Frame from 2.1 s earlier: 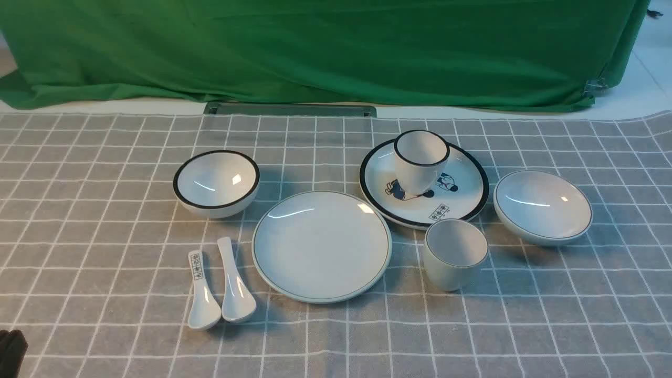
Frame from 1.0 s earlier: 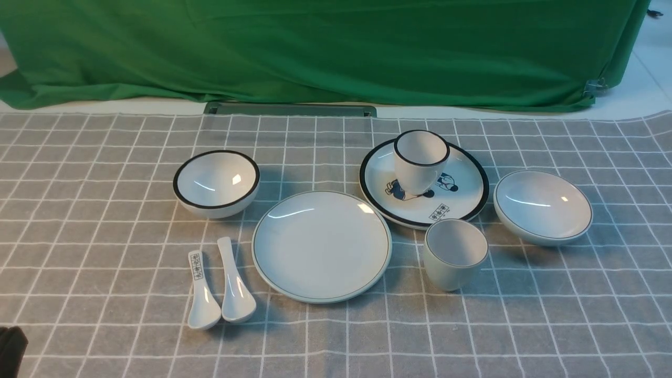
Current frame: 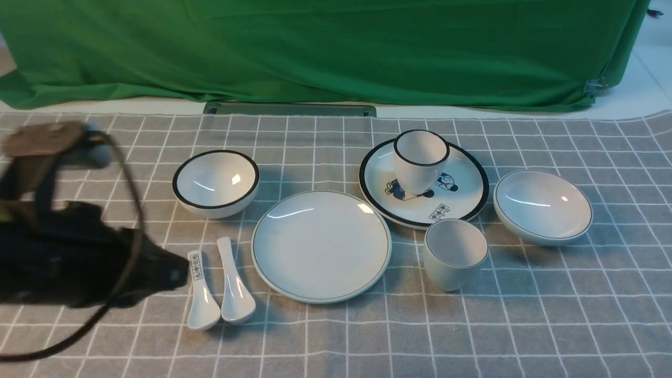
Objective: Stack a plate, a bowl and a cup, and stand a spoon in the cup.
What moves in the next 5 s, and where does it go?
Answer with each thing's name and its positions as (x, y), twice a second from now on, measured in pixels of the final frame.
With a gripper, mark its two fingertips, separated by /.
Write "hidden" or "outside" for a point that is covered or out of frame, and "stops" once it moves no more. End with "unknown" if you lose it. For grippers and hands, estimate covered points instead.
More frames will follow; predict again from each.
shallow white bowl: (543, 208) (543, 208) (543, 208) (543, 208) (543, 208) (543, 208) (543, 208) (543, 208) (543, 208) (529, 203) (370, 216)
plain white spoon: (235, 282) (235, 282) (235, 282) (235, 282) (230, 283) (221, 284) (214, 285) stops
white spoon with printed handle: (203, 292) (203, 292) (203, 292) (203, 292) (197, 293) (189, 294) (182, 295) stops
robot's left gripper: (164, 260)/(166, 260) (219, 244)/(220, 244) (223, 258)/(228, 260) (215, 246)/(243, 250) (221, 253)/(236, 255) (217, 253)/(243, 256) (157, 185)/(208, 195) (101, 163)/(104, 164) (93, 163)/(94, 163) (96, 174)/(98, 174) (95, 165)/(96, 165)
robot's right gripper: outside outside outside (659, 296)/(670, 290) (658, 298)/(671, 291) (644, 320)/outside (576, 253)/(612, 232) (527, 218)/(554, 204) (497, 236)/(518, 224) (499, 177)/(505, 173) (307, 241)/(312, 234)

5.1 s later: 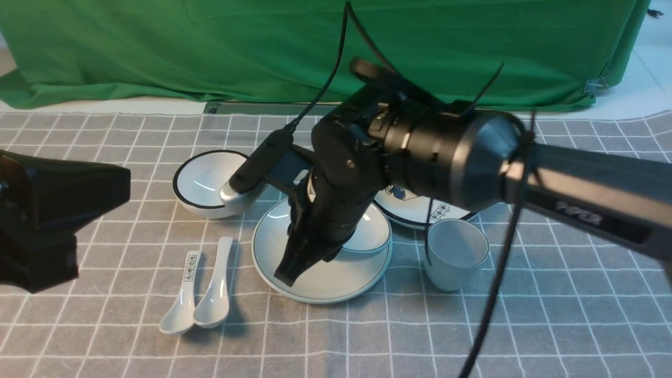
shallow white bowl: (338, 218) (333, 224) (328, 231) (325, 235) stops
plain white cup: (456, 254) (456, 254) (456, 254) (456, 254) (456, 254) (438, 249) (394, 238) (350, 226) (323, 220) stops
robot's left gripper: (95, 164)/(96, 165) (96, 164)/(97, 164) (97, 165)/(98, 166) (98, 171)/(99, 171) (98, 171)/(99, 172) (98, 172)/(100, 173) (99, 175)/(100, 176) (100, 179)/(102, 180) (101, 183)/(102, 184) (136, 231)/(137, 231) (212, 286)/(213, 287)
robot's right gripper: (303, 248)/(307, 241) (299, 257)/(303, 251) (283, 275)/(309, 236) (423, 231)/(444, 206) (416, 264)/(444, 240) (419, 276)/(434, 263) (315, 216)/(319, 211) (306, 244)/(310, 239) (296, 244)/(313, 223) (342, 155)/(357, 137) (529, 197)/(532, 193)

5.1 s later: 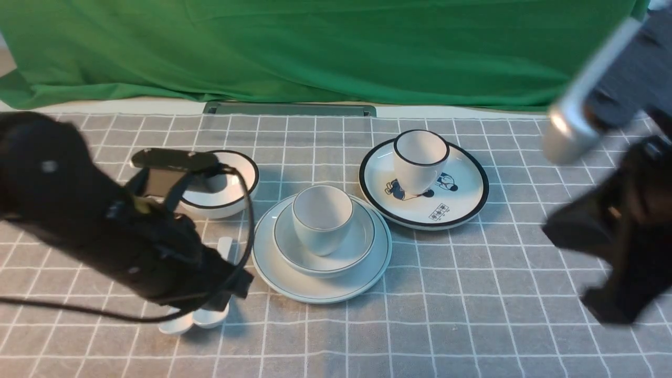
plain white spoon: (214, 285) (214, 285) (214, 285) (202, 288) (268, 192) (320, 158) (332, 168) (333, 184) (336, 192) stops
robot's left gripper: (215, 286)/(216, 287) (208, 246)/(224, 249) (214, 247)/(240, 254) (224, 248)/(233, 251) (275, 123)/(285, 126) (361, 94)/(372, 99) (351, 114)/(361, 118) (361, 135)/(375, 143) (325, 98)/(360, 113) (132, 164)/(133, 165) (114, 305)/(115, 306)
robot's right gripper: (549, 220)/(551, 216) (634, 260)/(637, 256) (641, 272)/(645, 266) (640, 273)/(646, 266) (650, 276)/(656, 269) outside outside outside outside outside outside

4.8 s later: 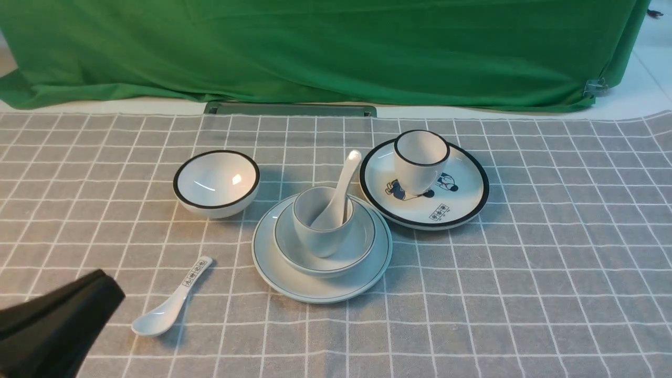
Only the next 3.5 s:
robot's left gripper: (95, 275)/(95, 276) (135, 338)/(136, 339) (137, 341)/(138, 342) (138, 341)/(139, 342) (139, 342)/(140, 343) (137, 339)/(138, 340) outside (5, 337)/(7, 337)

